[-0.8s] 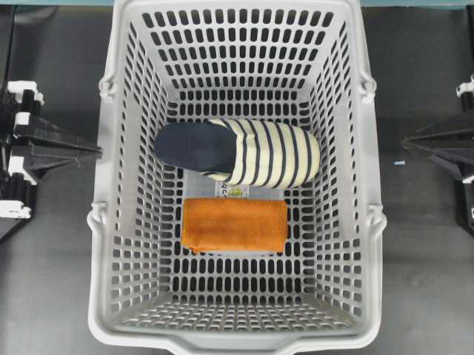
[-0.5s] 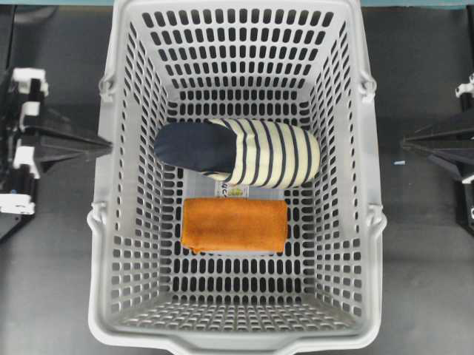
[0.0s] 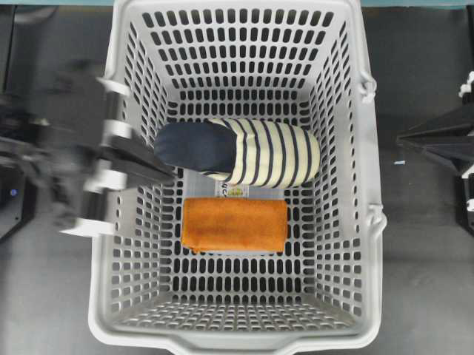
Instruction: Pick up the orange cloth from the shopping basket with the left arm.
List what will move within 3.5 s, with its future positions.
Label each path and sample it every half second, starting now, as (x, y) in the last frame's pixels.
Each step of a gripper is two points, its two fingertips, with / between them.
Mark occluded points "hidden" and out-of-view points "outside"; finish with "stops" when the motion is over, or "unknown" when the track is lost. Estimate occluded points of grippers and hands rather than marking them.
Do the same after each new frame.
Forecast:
orange cloth: (234, 225) (234, 225) (234, 225) (233, 226) (234, 216) (235, 196) (236, 185) (236, 181)
robot's left gripper: (177, 168)/(176, 175) (239, 192)/(238, 198) (254, 184)/(249, 241) (254, 196)/(253, 248) (248, 213)/(247, 227) (265, 183)/(263, 201) (261, 168)/(259, 188) (260, 165)/(258, 185)
robot's right gripper: (415, 145)/(415, 134) (430, 146)/(430, 135) (432, 147)/(431, 136) (431, 148)/(430, 137) (429, 150)/(429, 139) (433, 148)/(433, 138) stops

